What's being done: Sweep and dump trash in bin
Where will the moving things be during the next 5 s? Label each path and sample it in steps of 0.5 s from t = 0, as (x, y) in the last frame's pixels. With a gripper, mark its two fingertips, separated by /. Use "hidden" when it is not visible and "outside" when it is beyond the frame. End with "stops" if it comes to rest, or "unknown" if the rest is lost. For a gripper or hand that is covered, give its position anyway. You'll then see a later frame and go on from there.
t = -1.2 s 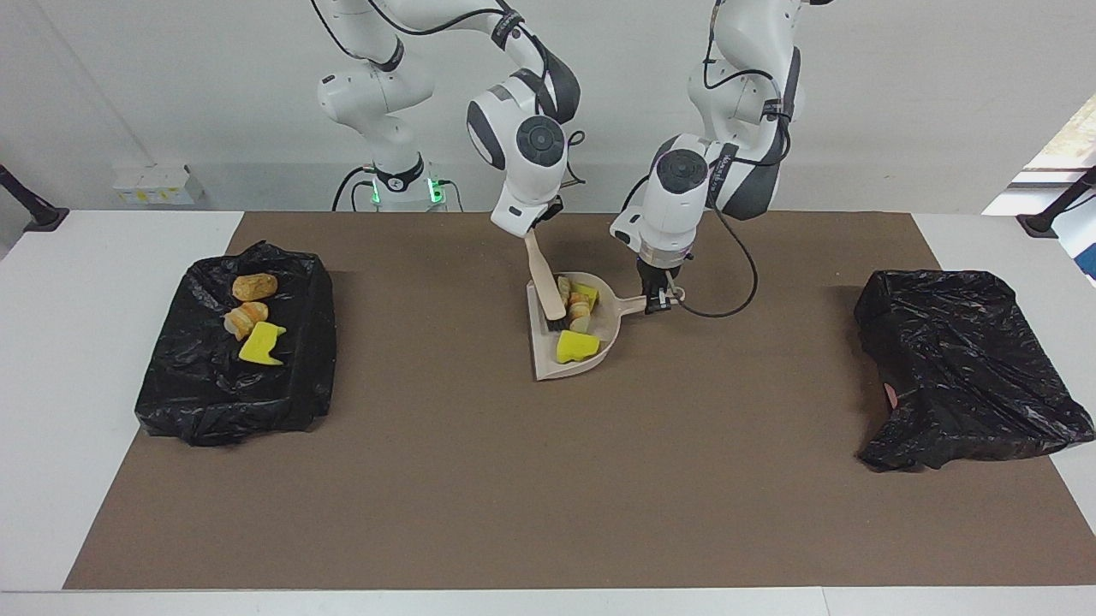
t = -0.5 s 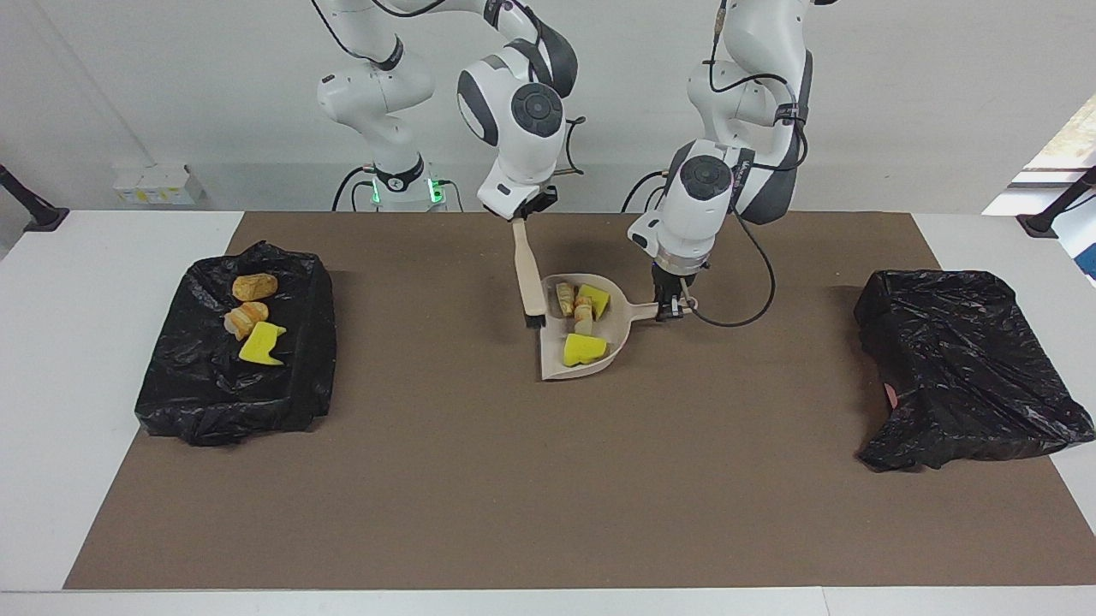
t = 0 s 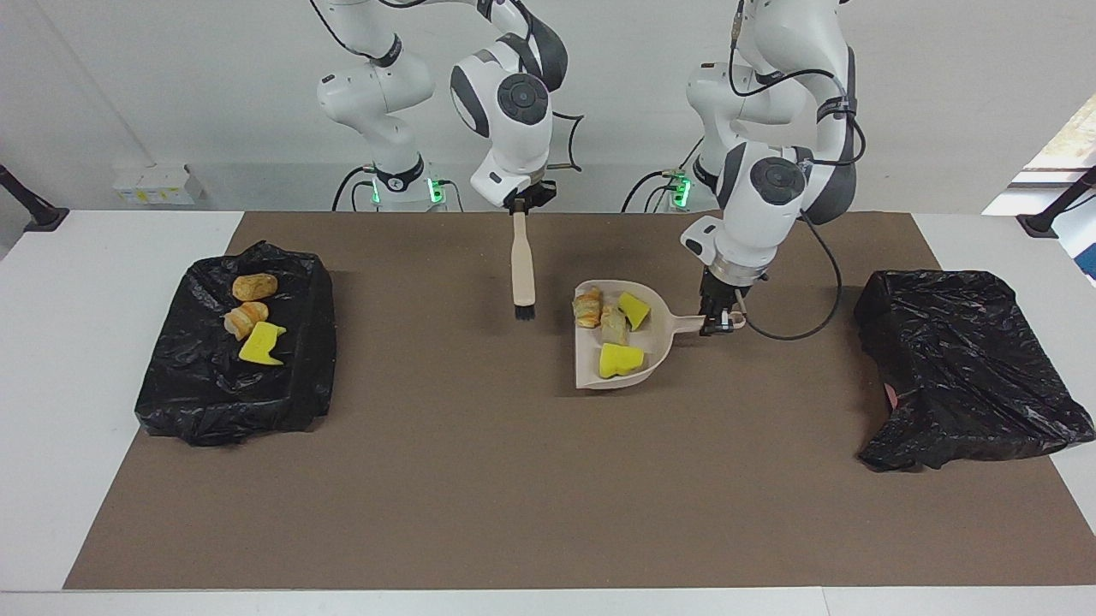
beige hand brush: (522, 260) (559, 252) stops
beige dustpan: (625, 334) (704, 334) (814, 311) (907, 292) (988, 311) (1029, 327) (1051, 323) (1060, 318) (1058, 297) (1051, 291) (1026, 290)
golden croissant: (587, 308) (659, 303) (768, 280) (854, 264) (916, 289) (904, 311) stops
pale striped bread roll: (613, 323) (688, 322) (797, 300) (888, 283) (959, 303) (936, 331) stops
small yellow sponge piece: (634, 308) (709, 308) (816, 285) (902, 266) (977, 279) (1000, 301) (1021, 300) (1015, 306) (975, 315) stops
large yellow sponge piece: (620, 359) (699, 364) (817, 343) (915, 321) (991, 339) (1027, 356) (1021, 362) (1009, 366) stops
robot's left gripper: (703, 321)/(705, 334) (787, 324)/(791, 339) (902, 300)/(908, 315) (996, 271)/(1004, 285) (1087, 265)/outside outside outside outside outside outside outside
robot's right gripper: (513, 211)/(525, 211) (552, 210)/(563, 210) (548, 214)/(559, 215) (536, 224)/(570, 225) (490, 250)/(537, 255) (380, 224)/(435, 232) (310, 183)/(367, 198) (292, 183)/(351, 200) (289, 182)/(346, 200) stops

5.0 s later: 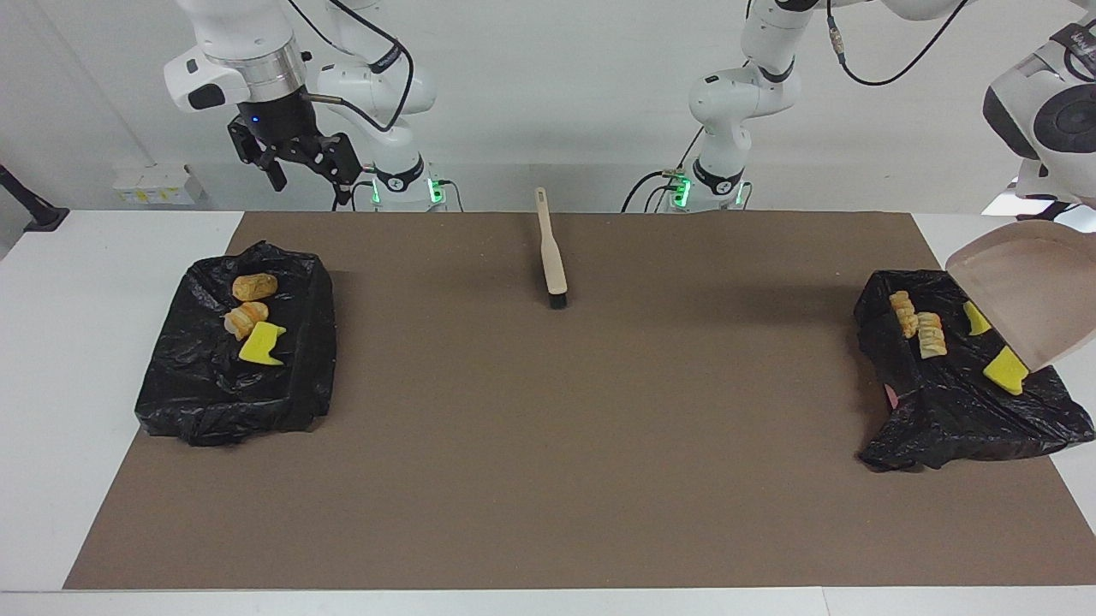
beige dustpan: (1029, 289) (992, 294) (971, 293) (910, 302) (825, 331) (736, 354) (639, 376) (576, 393) stops
robot's left gripper: outside (1077, 219)/(1094, 232) (1056, 221)/(1073, 233) (999, 249)/(1011, 263) (880, 264)/(895, 276) (769, 272)/(786, 280) (650, 298)/(666, 302) (572, 325)/(587, 327) (565, 334)/(607, 337) (624, 340)/(672, 338) (700, 312)/(752, 315)

